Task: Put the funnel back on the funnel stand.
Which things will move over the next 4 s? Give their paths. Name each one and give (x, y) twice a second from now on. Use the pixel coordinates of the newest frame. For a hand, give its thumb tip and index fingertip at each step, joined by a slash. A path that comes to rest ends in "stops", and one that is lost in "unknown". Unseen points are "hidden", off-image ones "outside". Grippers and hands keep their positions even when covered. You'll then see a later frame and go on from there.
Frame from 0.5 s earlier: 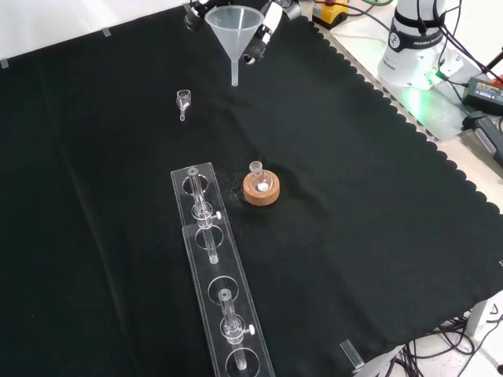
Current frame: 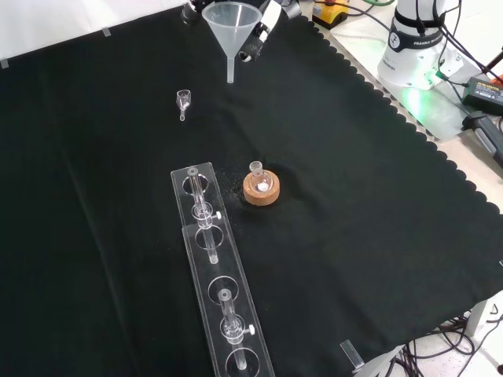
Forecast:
translucent plastic funnel: (232, 29) (212, 63) (192, 97) (178, 128) (179, 147) (184, 153) (189, 175) stops
five-fingered robot hand: (244, 57)/(187, 20) (225, 91)/(167, 54) (207, 124)/(147, 89) (195, 153)/(134, 123) (200, 166)/(137, 143) (206, 170)/(145, 151) (219, 172)/(135, 152) (218, 148)/(130, 127) (214, 86)/(118, 71)

